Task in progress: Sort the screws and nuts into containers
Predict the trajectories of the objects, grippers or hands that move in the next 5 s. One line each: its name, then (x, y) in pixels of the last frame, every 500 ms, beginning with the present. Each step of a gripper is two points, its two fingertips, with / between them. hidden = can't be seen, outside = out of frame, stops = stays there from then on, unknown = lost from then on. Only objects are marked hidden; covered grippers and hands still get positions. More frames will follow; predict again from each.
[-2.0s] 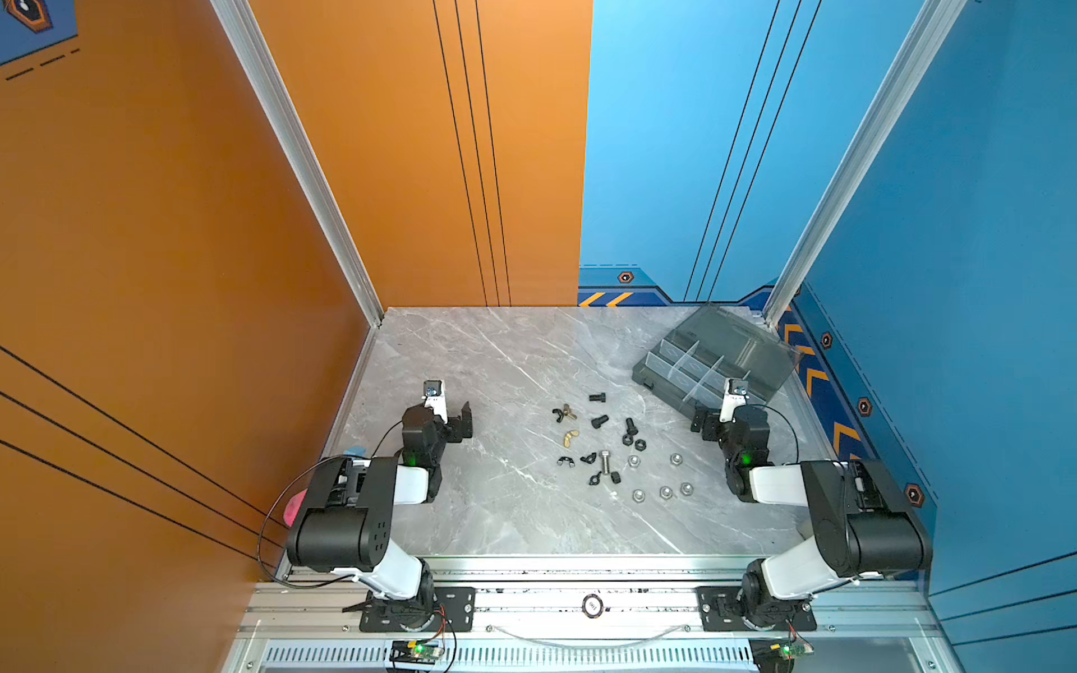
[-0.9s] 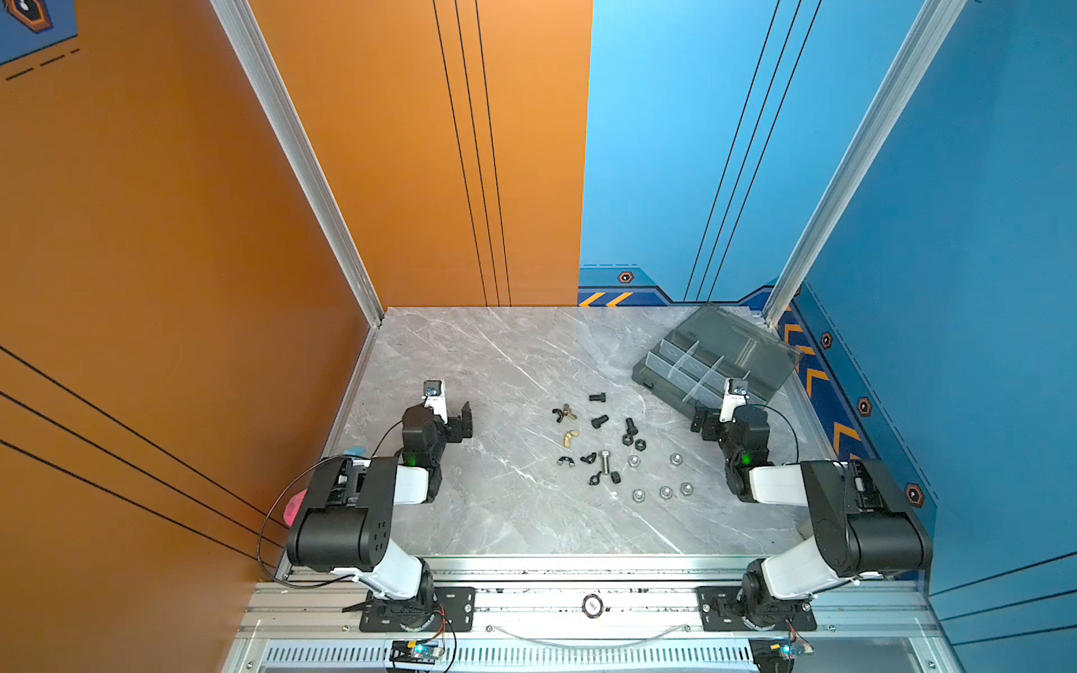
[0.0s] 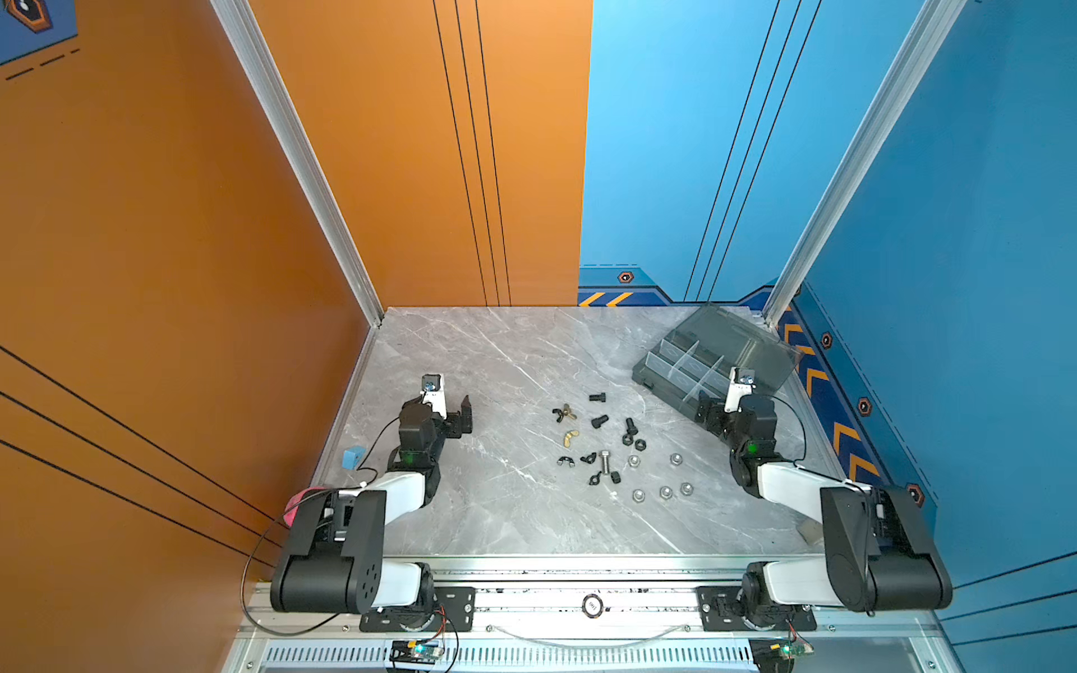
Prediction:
robot's left gripper: (426, 396)/(468, 398) (454, 380)/(492, 379) (489, 401)/(523, 394) (490, 408)/(523, 398) (490, 408)/(521, 398) (496, 411)/(525, 399) stops
robot's right gripper: (702, 393)/(743, 396) (670, 360)/(708, 360) (594, 377)/(624, 373) (568, 400)/(589, 397) (565, 406)/(581, 404) (564, 407)/(576, 406) (565, 410)/(574, 409) (565, 411)/(572, 411) (565, 410)/(568, 410) (588, 371)/(590, 371) (652, 340)/(655, 340)

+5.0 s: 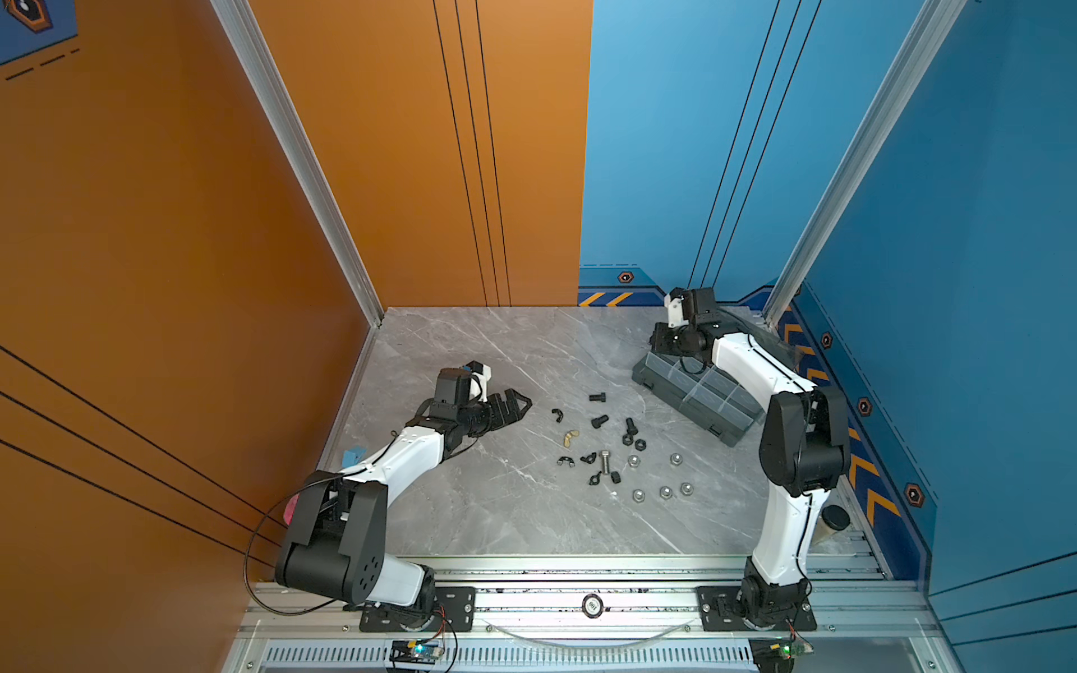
robot's right gripper: (652, 340)/(655, 340) (664, 349)/(667, 349) (668, 350)/(671, 350) (664, 351)/(676, 353) (654, 335)/(670, 337) (591, 408)/(609, 409) (565, 430)/(584, 434) (561, 433)/(579, 440) (557, 428)/(575, 436) stops

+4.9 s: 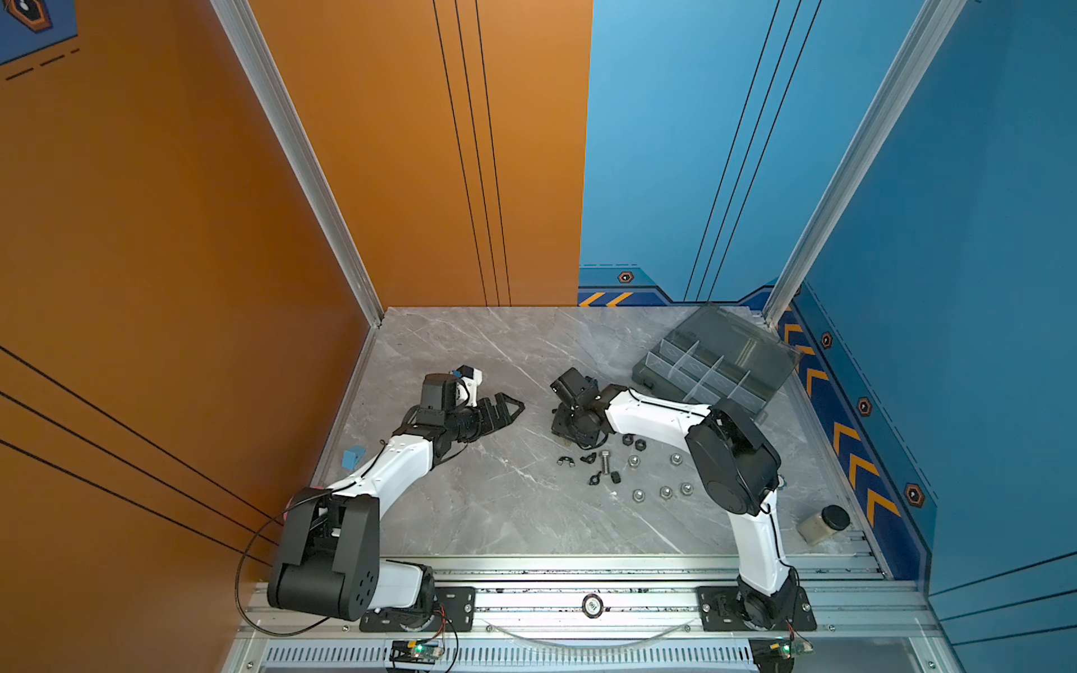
robot's right gripper: (557, 430)/(571, 436) (563, 434)/(570, 437) (564, 434)/(568, 435) (584, 397)/(588, 398) (653, 341)/(656, 342) (674, 332)/(677, 333) (673, 344)/(676, 345) (672, 348)/(675, 349) (671, 348)/(676, 349) (665, 342)/(673, 345) (642, 342)/(654, 345)

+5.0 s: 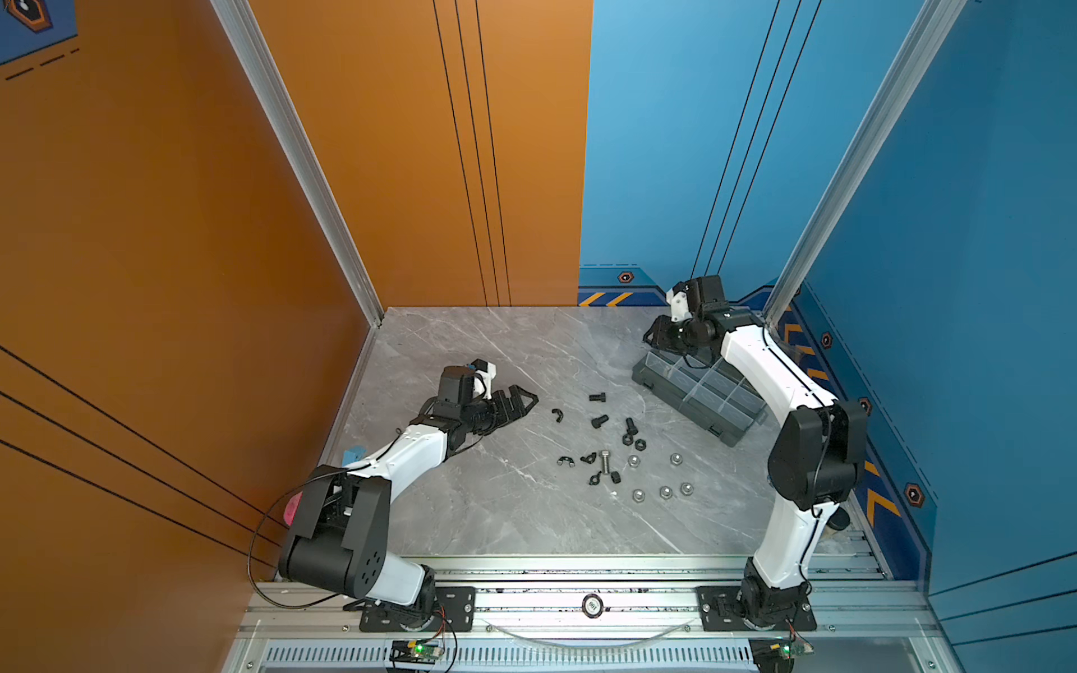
black wing nut: (557, 414) (557, 414) (557, 414) (557, 414) (557, 414) (557, 414) (557, 414) (556, 414) (557, 411) (600, 383) (666, 365)
robot's right gripper: (644, 339)/(656, 343) (605, 388)/(620, 389) (567, 405)/(581, 402) (553, 406)/(564, 402) (555, 407)/(564, 404) (556, 410)/(564, 407) (557, 413)/(563, 411) (557, 410)/(559, 409) (554, 410)/(556, 410) (600, 384)/(602, 384) (668, 364)/(670, 364)

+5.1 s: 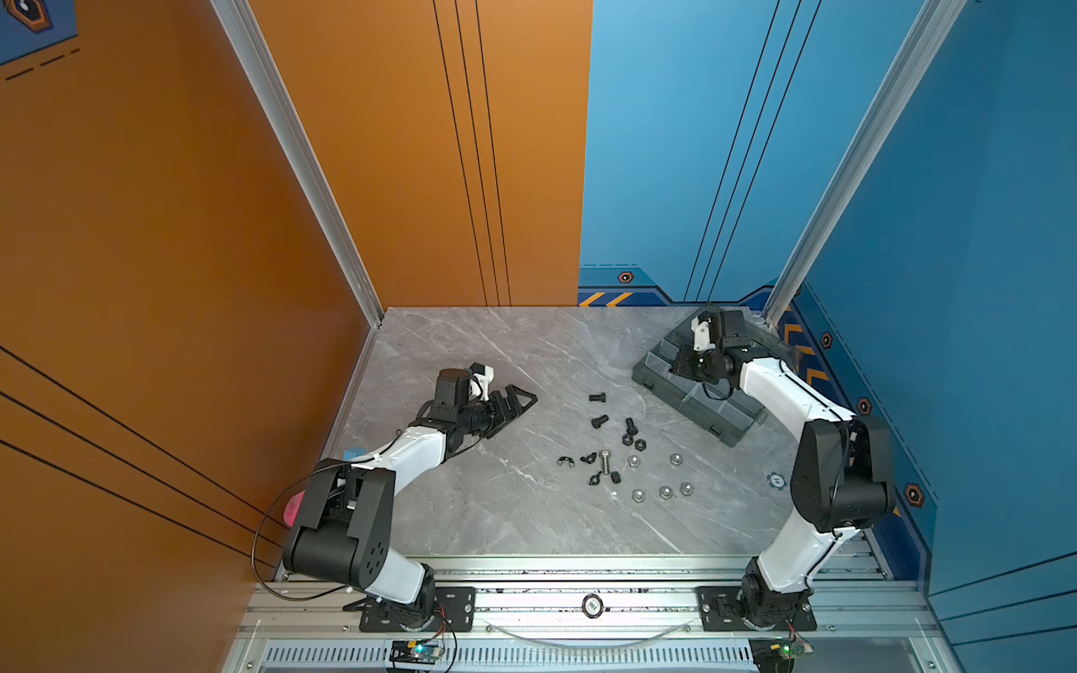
robot's right gripper: (674, 365)/(676, 365) (694, 355)/(696, 356) (691, 361)/(693, 362) (688, 360)/(698, 364) (636, 392)/(649, 393) (585, 440)/(597, 433) (565, 452)/(574, 443) (561, 458)/(568, 449) (563, 464)/(569, 456) stops

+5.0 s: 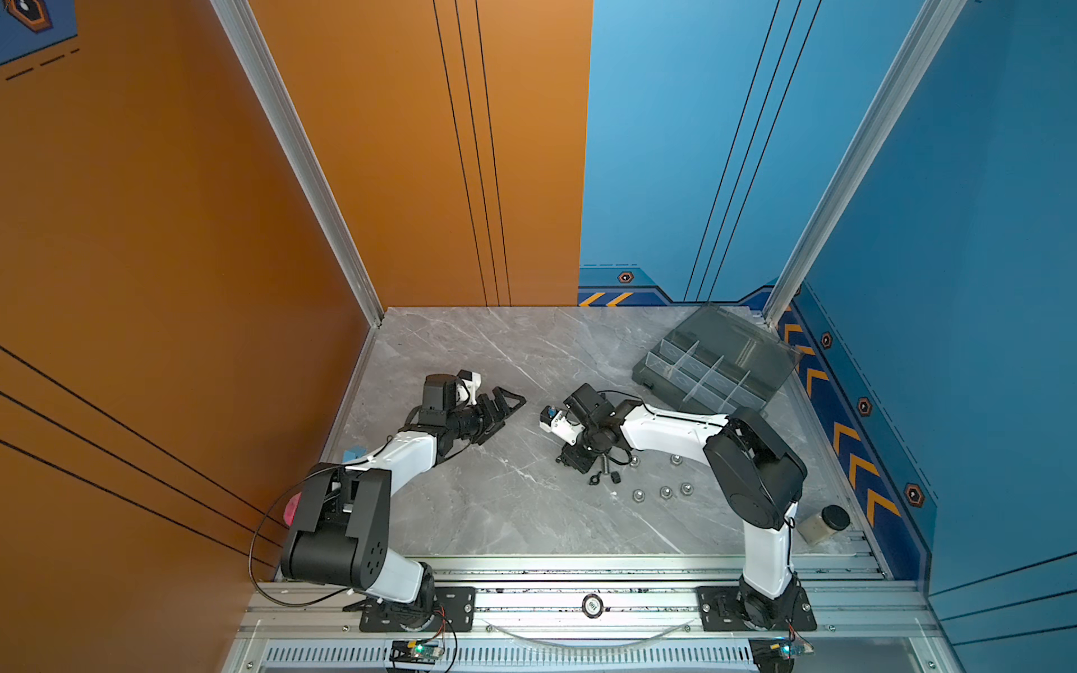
black wing nut: (562, 459) (560, 458) (602, 406) (673, 360) hidden hidden hidden hidden hidden hidden hidden
robot's right gripper: (564, 462)/(567, 458) (564, 460)/(566, 457) (593, 415)/(594, 415) (673, 361)/(674, 362) (687, 361)/(689, 361) (696, 362)/(698, 363) (692, 363)/(701, 367) (650, 369)/(662, 370) (602, 436)/(614, 438) (576, 444)/(590, 449) (580, 450)/(594, 456)

